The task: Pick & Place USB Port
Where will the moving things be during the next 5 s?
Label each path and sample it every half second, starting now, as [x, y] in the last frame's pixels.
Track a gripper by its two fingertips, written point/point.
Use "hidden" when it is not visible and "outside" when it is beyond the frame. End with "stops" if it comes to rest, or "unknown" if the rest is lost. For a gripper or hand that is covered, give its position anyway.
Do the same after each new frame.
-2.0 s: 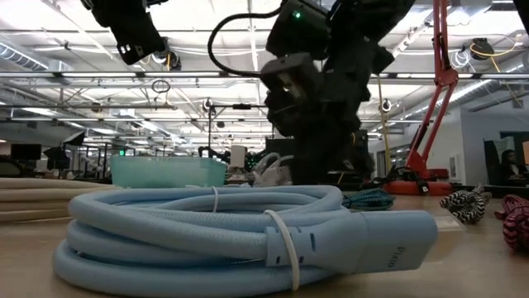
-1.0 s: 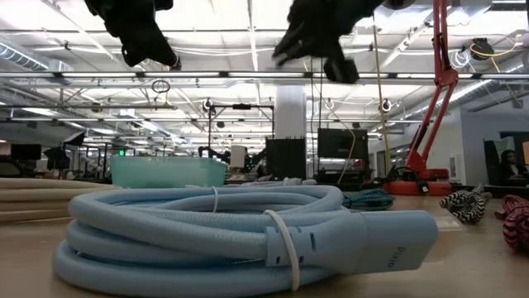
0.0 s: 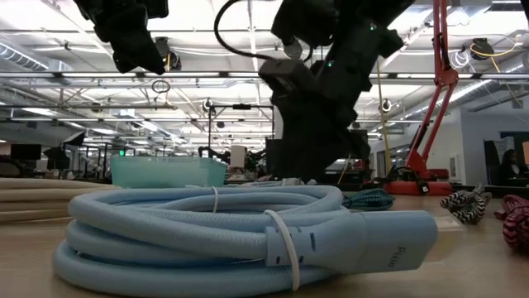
white coiled cable: [279, 184] [266, 183] [269, 185] [276, 174] [273, 85] [269, 4] hidden hidden hidden hidden hidden
robot's left gripper: [166, 72]/[165, 67] [165, 72]/[165, 67] [165, 72]/[164, 67] [165, 71]/[164, 66] [190, 48]/[190, 42] outside outside outside outside outside outside
robot's right gripper: [285, 176]/[300, 185] [261, 171]/[277, 184] [249, 199]/[267, 213] [267, 212]/[269, 213] [259, 78]/[260, 78] outside outside outside outside outside outside

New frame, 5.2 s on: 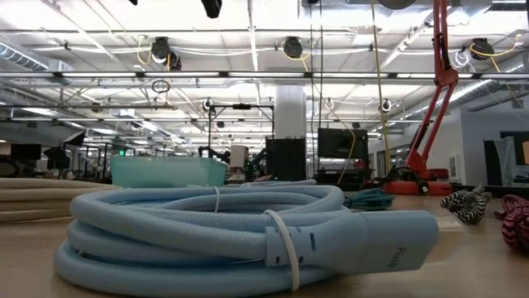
white coiled cable: hidden hidden hidden hidden [174, 129] [169, 149] [172, 160] [174, 167] [175, 170] hidden hidden
robot's left gripper: outside outside outside [204, 58]/[204, 57] [192, 118]/[192, 118] [193, 149]/[193, 150] [191, 161]/[191, 161] [191, 161]/[189, 162] [196, 159]/[195, 161] [191, 176]/[192, 176] [201, 174]/[201, 174]

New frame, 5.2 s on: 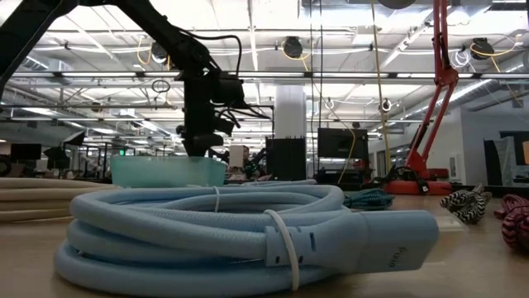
robot's left gripper: [200, 172]/[200, 172] [200, 177]/[200, 177] [199, 188]/[199, 188] [200, 183]/[200, 183] [217, 135]/[217, 135] [243, 58]/[243, 58] [235, 35]/[235, 34] [221, 36]/[222, 35] [216, 36]/[216, 35] [211, 40]/[211, 39] [209, 37]/[209, 37]
robot's right gripper: outside outside outside outside outside outside [332, 46]/[336, 58] [304, 108]/[310, 115] [297, 158]/[306, 164] [284, 158]/[295, 162] [297, 199]/[308, 199]

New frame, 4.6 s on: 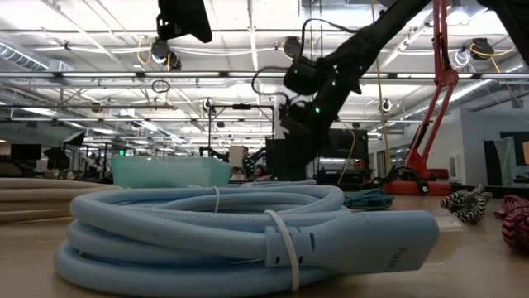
grey-blue coiled cable: [279, 185] [279, 185] [293, 174] [341, 78] hidden hidden hidden hidden hidden hidden hidden
orange plastic bin: [527, 154] [527, 154] [527, 154] [527, 154] [527, 154] [527, 154] [526, 155] [524, 159] [521, 165] stops
robot's left gripper: [210, 39]/[210, 38] [208, 38]/[209, 37] [210, 37]/[211, 36] [211, 35]/[211, 35] [198, 23]/[198, 22] outside outside outside outside outside outside
robot's right gripper: [287, 166]/[298, 168] [300, 202]/[311, 202] [313, 191]/[316, 191] [343, 91]/[346, 94] [492, 14]/[494, 21] outside outside outside outside outside outside

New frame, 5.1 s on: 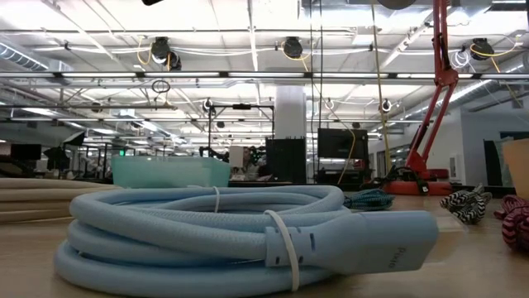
orange plastic bin: [518, 167] [518, 167] [517, 168] [513, 169] [504, 171] [499, 172] [499, 172] [498, 172] [497, 172] stops
robot's left gripper: outside outside outside outside outside outside outside outside outside [256, 29]/[257, 29] [282, 49]/[282, 49]
robot's right gripper: outside outside outside outside outside outside outside outside [383, 13]/[383, 13] [378, 65]/[378, 65] [386, 83]/[386, 83]

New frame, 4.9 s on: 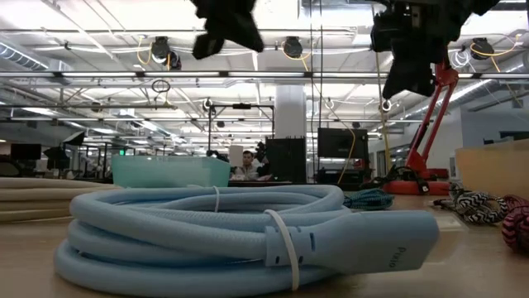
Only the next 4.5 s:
light blue Pixio cable: [246, 240] [246, 240] [246, 240] [245, 238] [244, 236] [236, 233] [231, 231] stops
teal braided cable: [357, 200] [357, 200] [357, 200] [346, 200] [331, 199] [318, 190] [319, 192] [324, 197] stops
robot's left gripper: [265, 49]/[265, 49] [298, 112]/[298, 112] [317, 89]/[320, 74] [311, 167]/[319, 161] [287, 206]/[293, 209] [266, 199]/[267, 199] [276, 106]/[276, 106] [285, 88]/[287, 86] [284, 168]/[287, 171] [286, 181]/[288, 189]
robot's right gripper: [387, 91]/[387, 91] [401, 65]/[401, 65] [413, 70]/[413, 70] [418, 76]/[418, 76] [418, 76]/[418, 76] [417, 76]/[417, 76] [415, 75]/[415, 75] [413, 75]/[413, 75] [416, 77]/[416, 77] [419, 87]/[419, 87]

